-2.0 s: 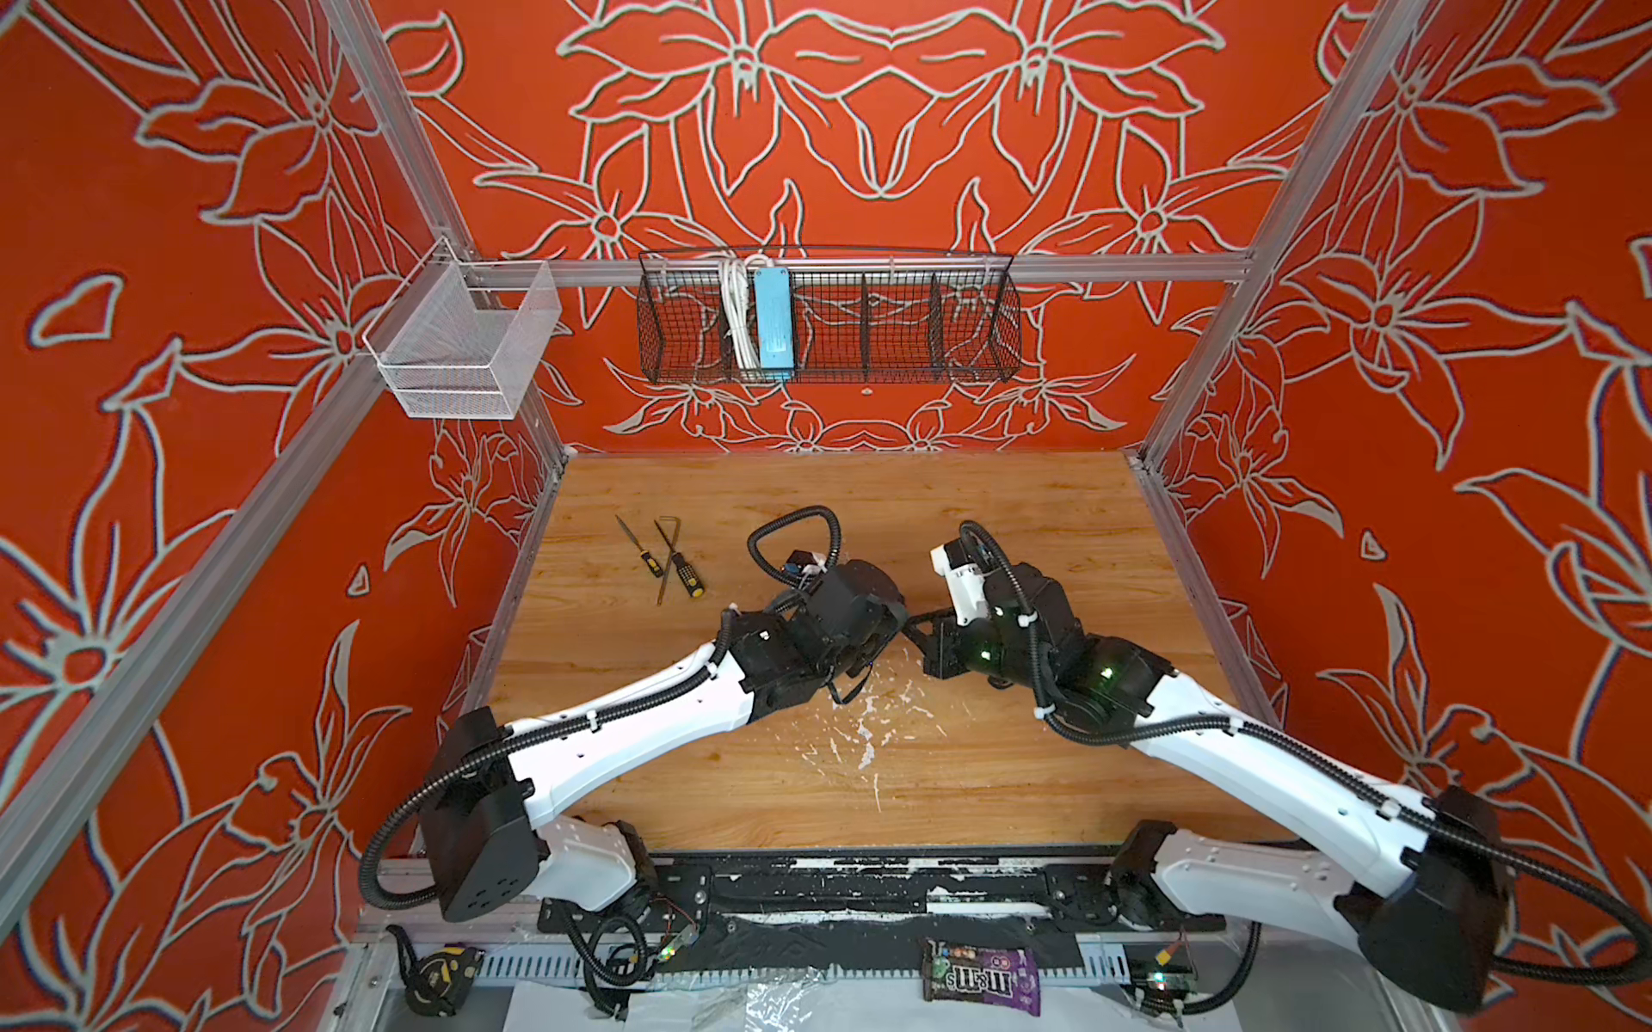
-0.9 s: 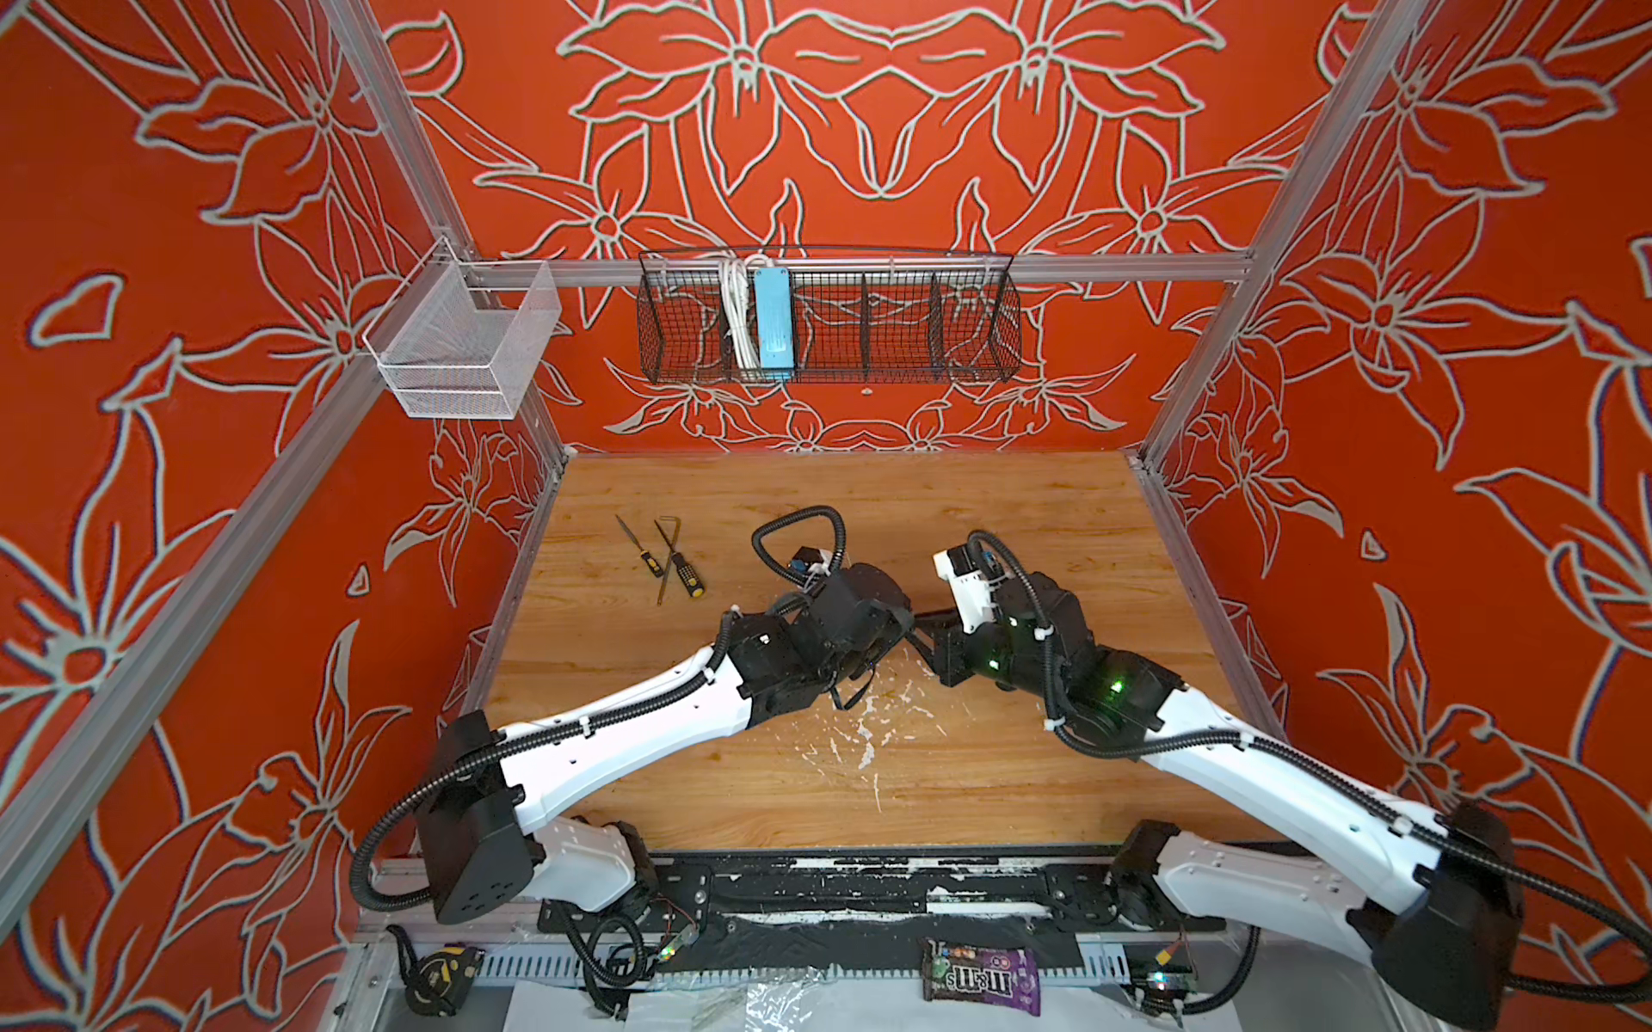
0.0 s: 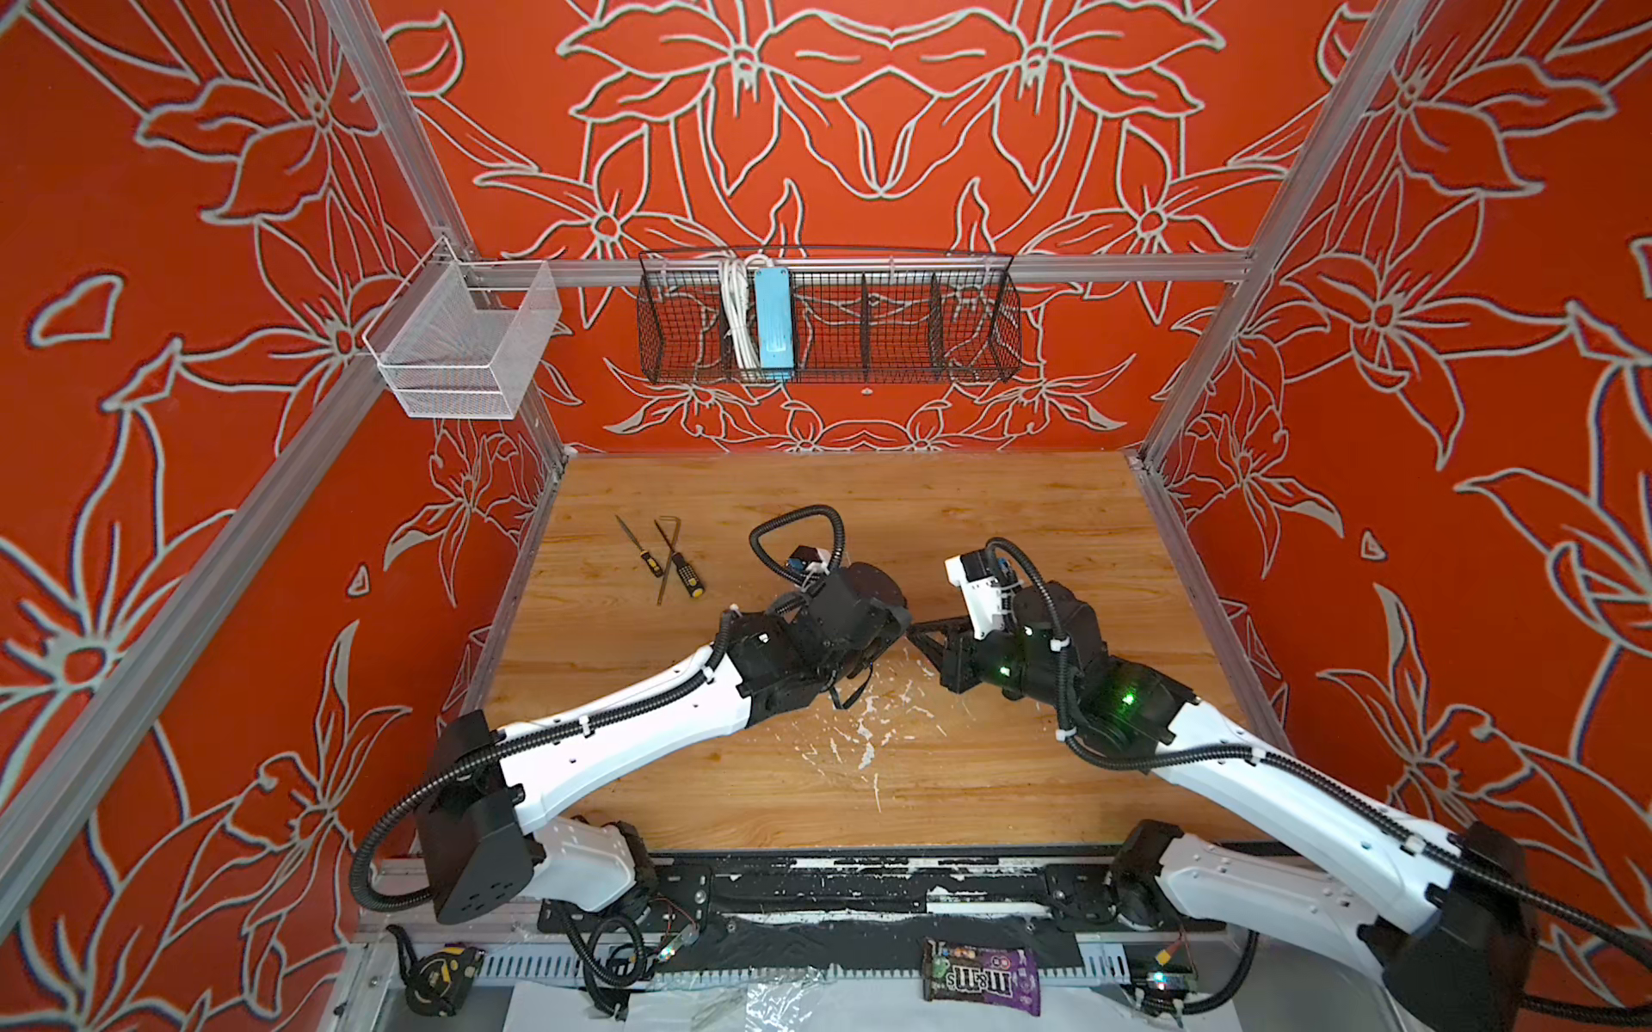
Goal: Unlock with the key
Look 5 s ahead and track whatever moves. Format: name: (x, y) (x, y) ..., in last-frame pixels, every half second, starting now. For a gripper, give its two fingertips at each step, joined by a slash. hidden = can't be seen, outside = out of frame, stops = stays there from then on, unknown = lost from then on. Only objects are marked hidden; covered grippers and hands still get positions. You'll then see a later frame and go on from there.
small black padlock: hidden hidden hidden hidden hidden (898, 562) (891, 558) (859, 568) (854, 622) hidden hidden
robot's left gripper: (887, 614)/(902, 599) (889, 612)/(904, 598) (890, 602)/(904, 588) (890, 601)/(905, 587) (899, 593)/(913, 579) (906, 577)/(918, 563) (905, 576)/(918, 563) (854, 579)/(871, 572) (847, 631)/(865, 641) (862, 625)/(879, 638) (862, 624)/(879, 638)
robot's right gripper: (909, 631)/(913, 630) (907, 623)/(907, 623) (909, 623)/(917, 622) (905, 615)/(913, 615) (905, 605)/(905, 605) (907, 588)/(907, 588) (911, 591)/(912, 591) (922, 615)/(937, 611) (913, 614)/(936, 609) (877, 595)/(906, 592) (871, 599)/(903, 594)

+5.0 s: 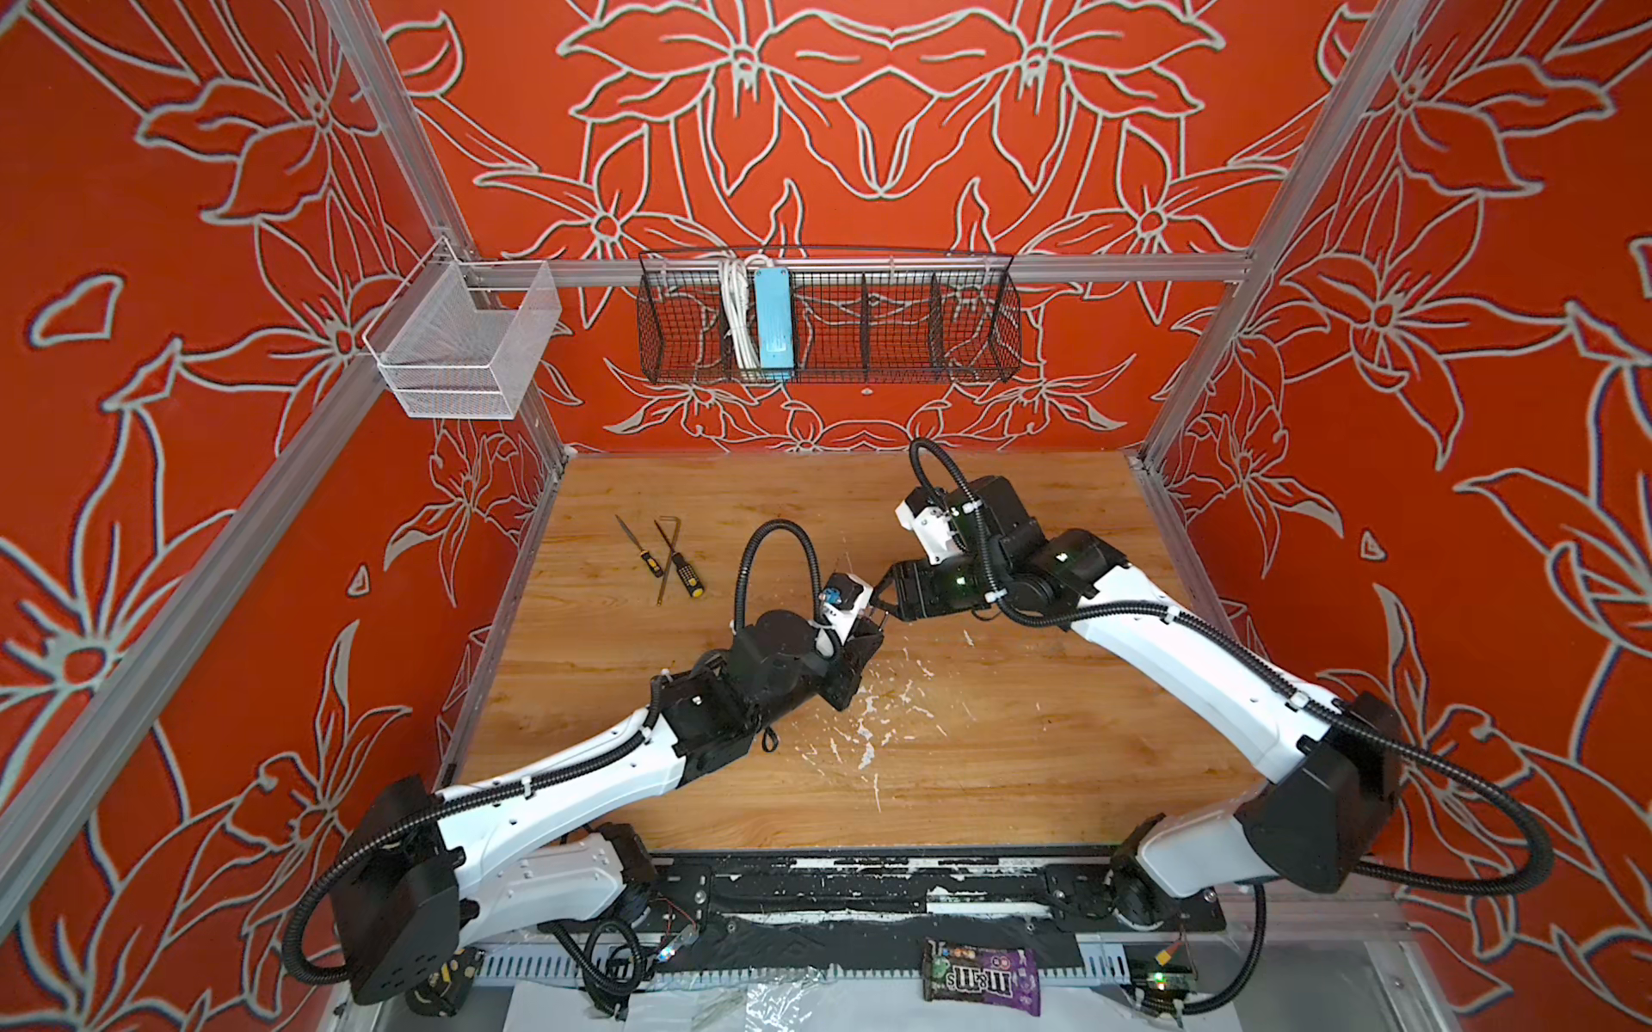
small black padlock: hidden (878, 622) (880, 624) (885, 622) (909, 604) hidden hidden hidden hidden (901, 635) hidden
robot's left gripper: (862, 624)/(879, 638) (861, 626)/(878, 640) (862, 626)/(878, 640) (863, 621)/(881, 633) (890, 617)/(910, 618) (912, 623)/(932, 620) (896, 628)/(914, 625) (892, 639)/(910, 635) (864, 643)/(908, 628) (746, 634)/(806, 603) (644, 671)/(705, 631)
robot's right gripper: (872, 599)/(905, 593) (881, 598)/(916, 588) (891, 613)/(925, 601) (915, 628)/(950, 617) (973, 652)/(1012, 652) (989, 678)/(1029, 685) (987, 673)/(1025, 682) (983, 675)/(1020, 683) (971, 668)/(1007, 674) (857, 664)/(891, 655) (749, 662)/(775, 650)

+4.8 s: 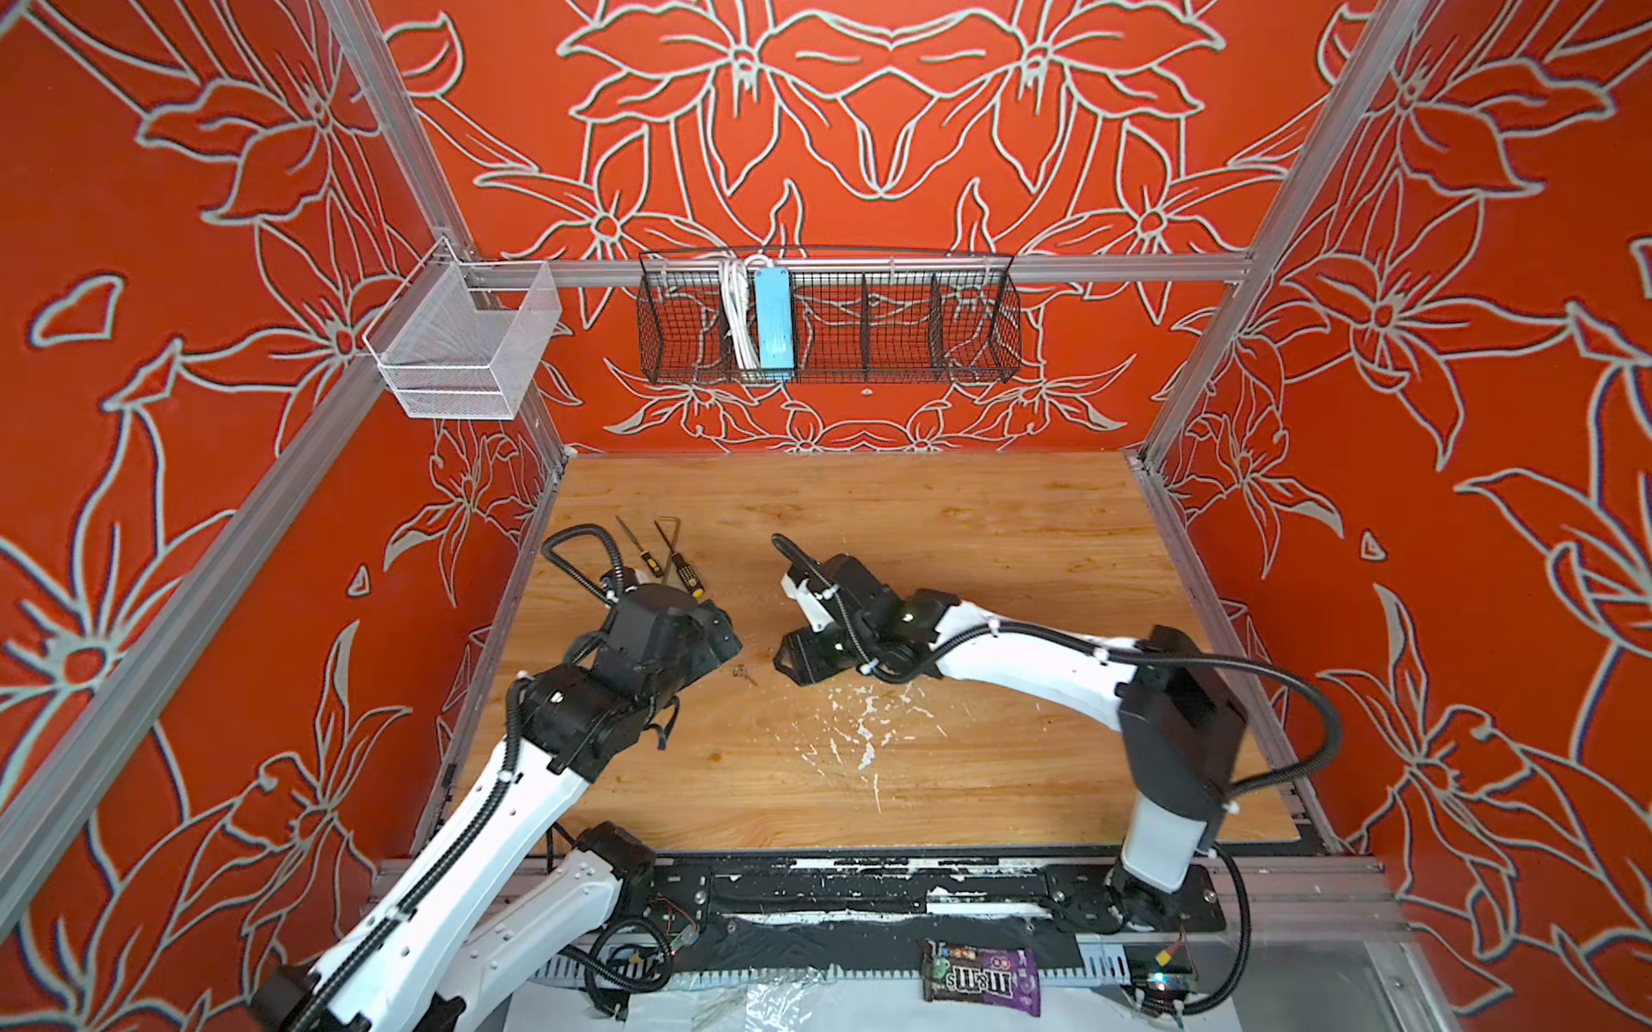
robot's left gripper: (666, 655)/(726, 618) (637, 689)/(697, 647) (631, 701)/(688, 654) (628, 705)/(683, 656) (629, 705)/(683, 656) (633, 699)/(687, 651) (655, 679)/(706, 635) (709, 653)/(751, 608) (773, 651)/(799, 598) (828, 631)/(843, 575) (815, 612)/(813, 557)
robot's right gripper: (777, 661)/(806, 649) (733, 669)/(755, 653) (733, 678)/(749, 660) (731, 676)/(742, 661) (734, 671)/(737, 666) (746, 660)/(746, 660) (779, 635)/(779, 634) (821, 623)/(821, 623) (848, 627)/(849, 627) (822, 604)/(822, 604) (800, 604)/(801, 604)

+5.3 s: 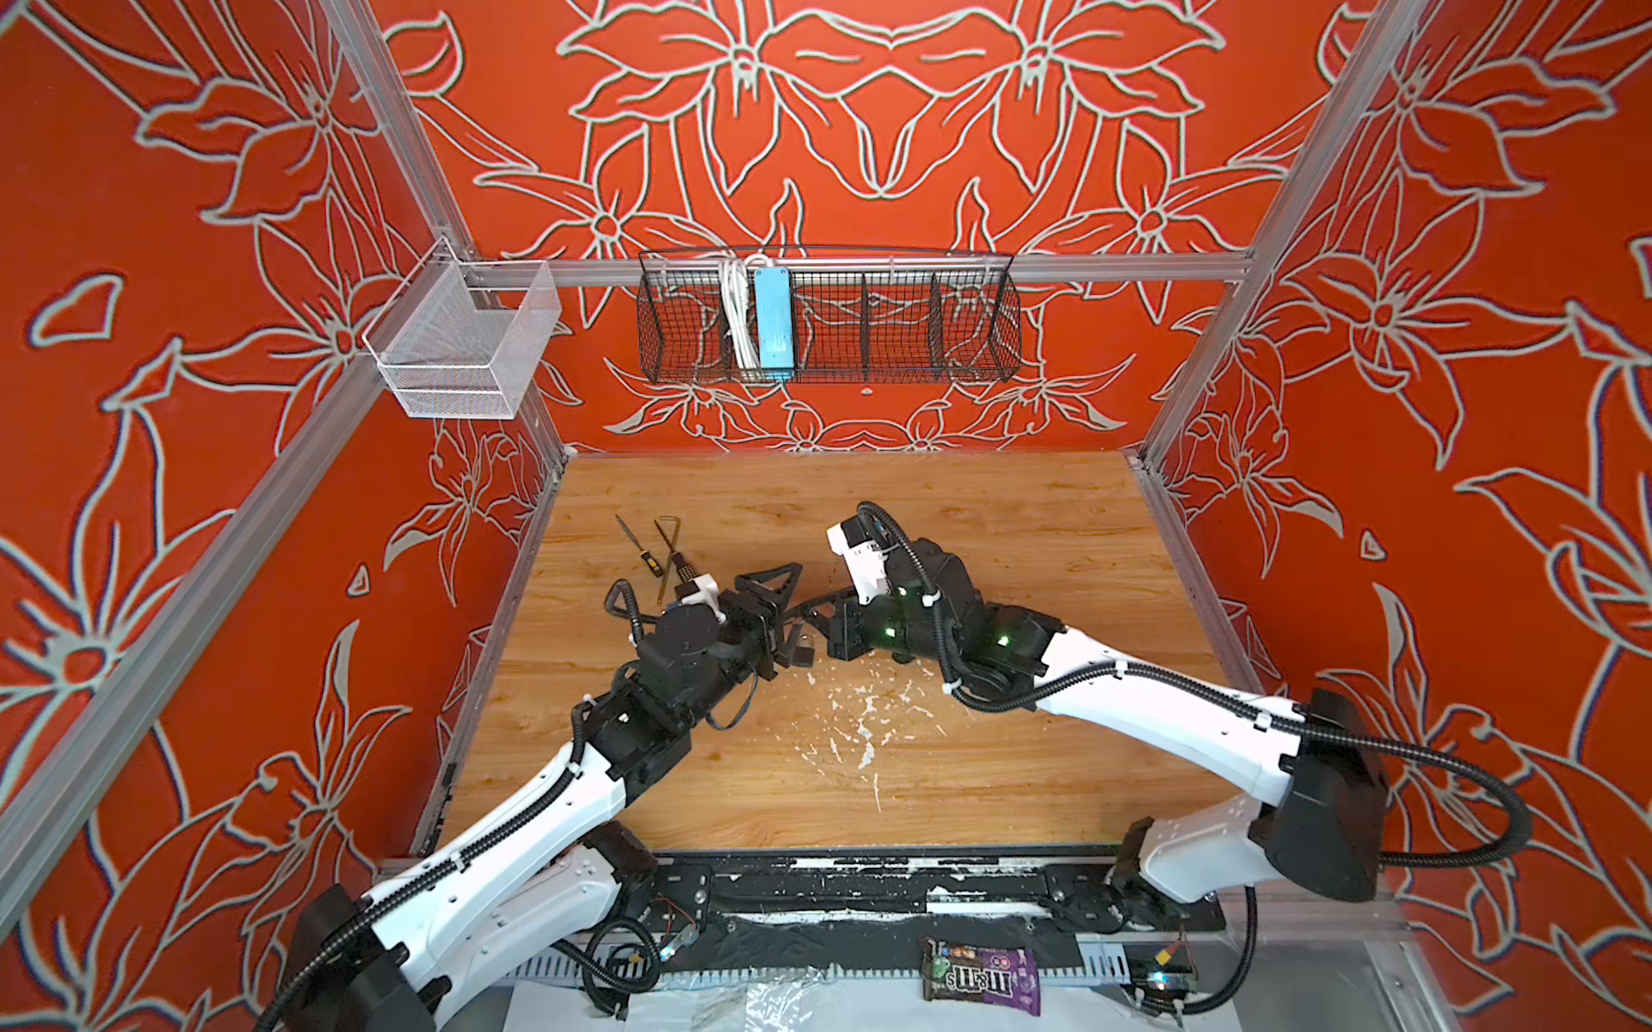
small silver key: hidden (803, 614) (806, 614) (814, 615) (828, 597) (827, 596) (831, 594) (853, 612) (886, 643) (892, 670) (891, 681)
robot's left gripper: (802, 607)/(800, 567) (799, 600)/(798, 587) (800, 598)/(800, 596) (798, 591)/(799, 590) (826, 562)/(827, 561) (832, 553)/(833, 553) (838, 548)/(839, 548) (836, 547)/(844, 544) (786, 591)/(827, 575) (783, 639)/(835, 627) (787, 650)/(835, 645)
robot's right gripper: (801, 608)/(802, 608) (807, 606)/(808, 606) (812, 606)/(813, 606) (843, 609)/(864, 601) (841, 596)/(853, 595) (830, 589)/(834, 590) (834, 590)/(835, 591) (840, 588)/(840, 588) (892, 647)/(894, 647) (899, 689)/(901, 689) (899, 691)/(901, 691)

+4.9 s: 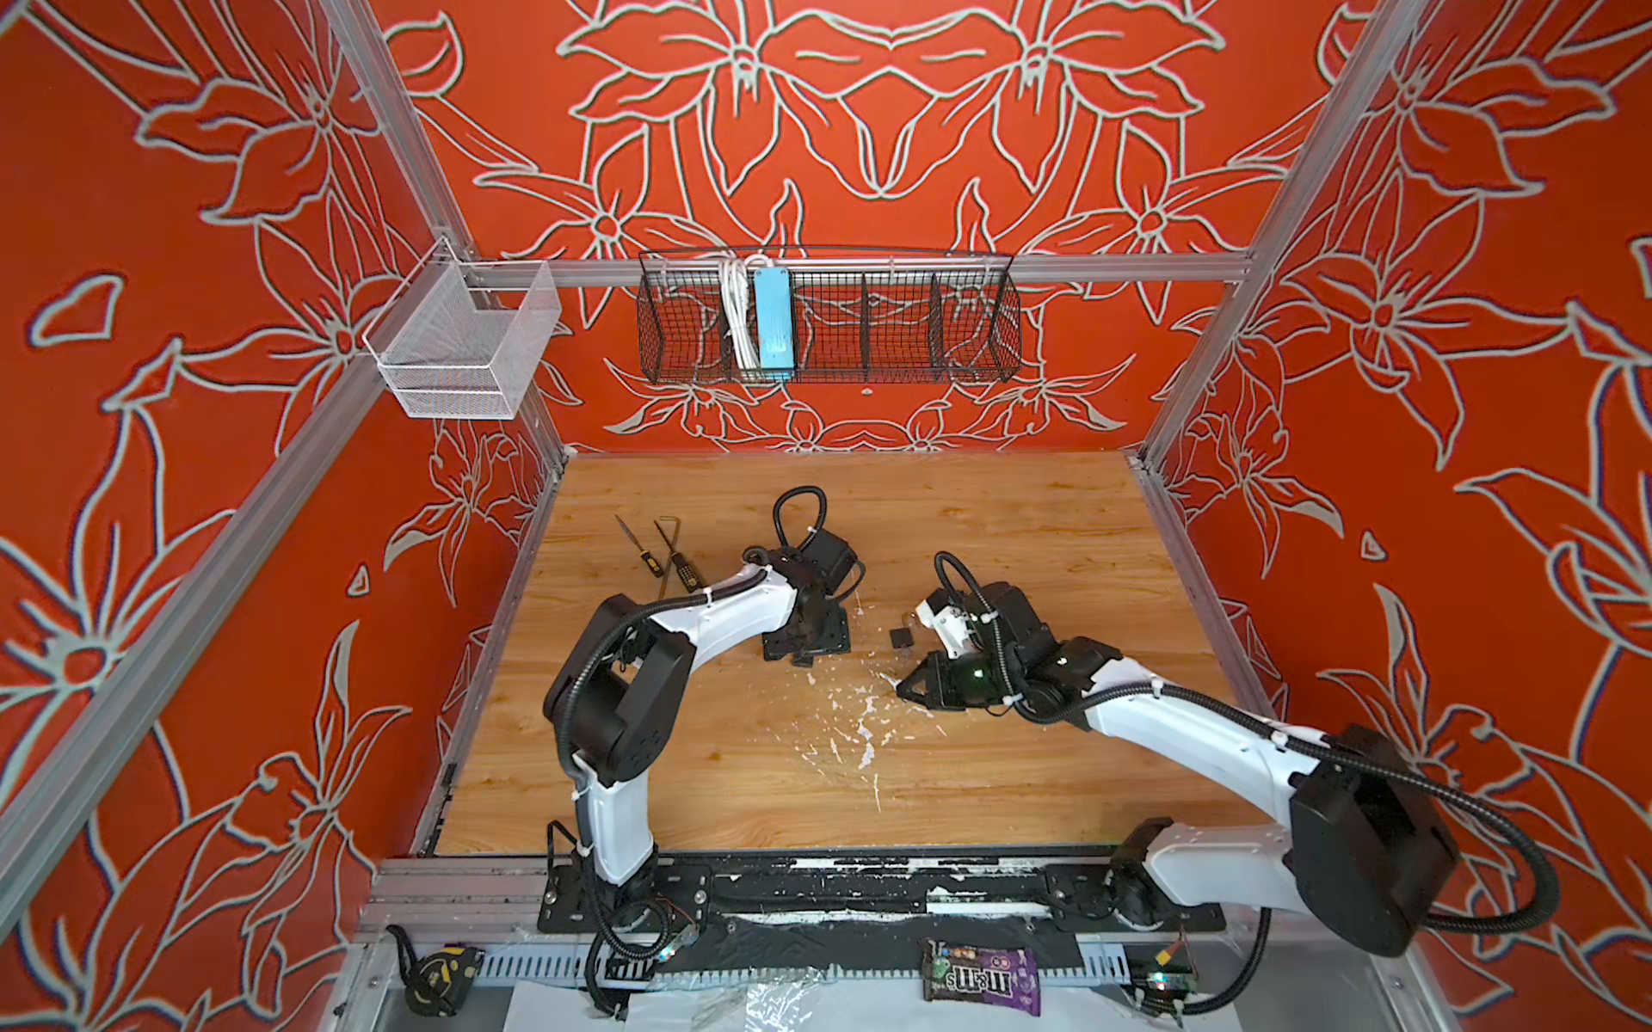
small silver key: (891, 681) (891, 681) (891, 681) (891, 681) (888, 682) (870, 683) (843, 679) stops
robot's right gripper: (899, 691)/(901, 691) (900, 691)/(902, 691) (900, 692)/(901, 692) (900, 692)/(901, 692) (901, 691)/(902, 691) (872, 691)/(874, 691) (845, 685)/(847, 684) stops

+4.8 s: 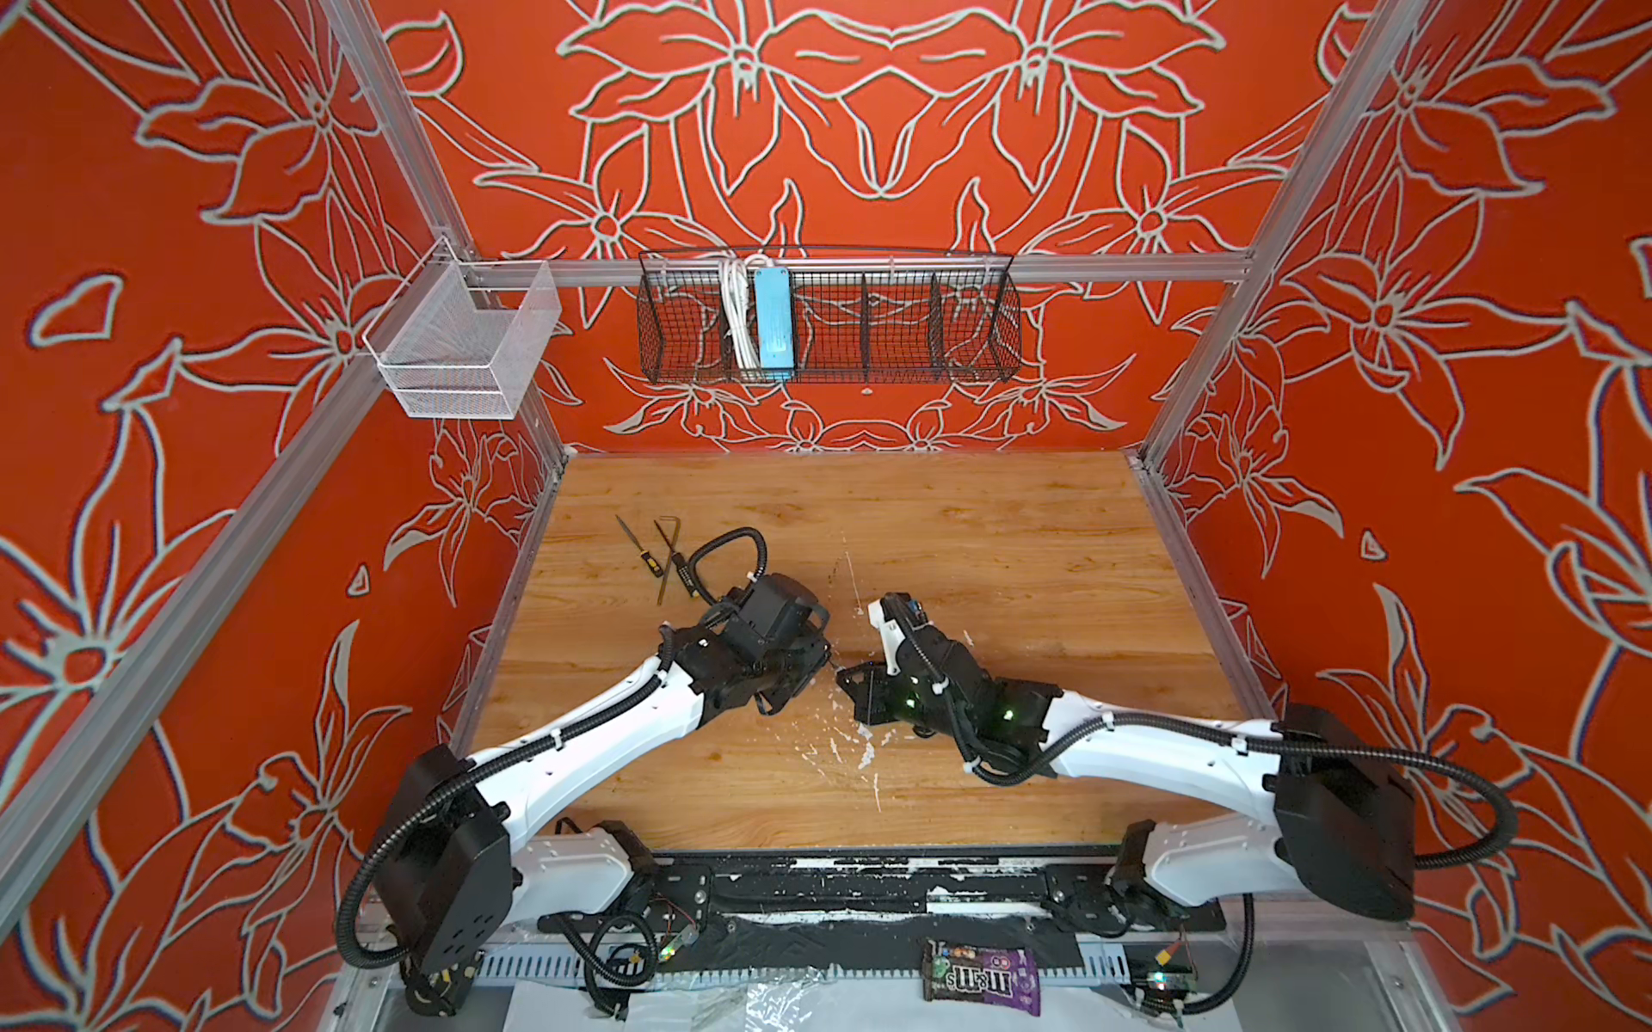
robot's left gripper: (813, 662)/(826, 647) (814, 661)/(827, 646) (814, 660)/(827, 644) (818, 658)/(831, 642) (821, 654)/(834, 638) (823, 655)/(836, 639) (829, 655)/(841, 639) (824, 643)/(836, 627) (823, 628)/(835, 613) (818, 621)/(829, 606) (808, 615)/(825, 605)
robot's right gripper: (839, 676)/(841, 676) (839, 675)/(840, 675) (839, 678)/(841, 678) (842, 673)/(844, 672) (842, 668)/(844, 667) (842, 663)/(845, 662) (837, 659)/(838, 658) (830, 649)/(831, 649) (826, 635)/(828, 635) (819, 629)/(820, 630) (824, 629)/(838, 631)

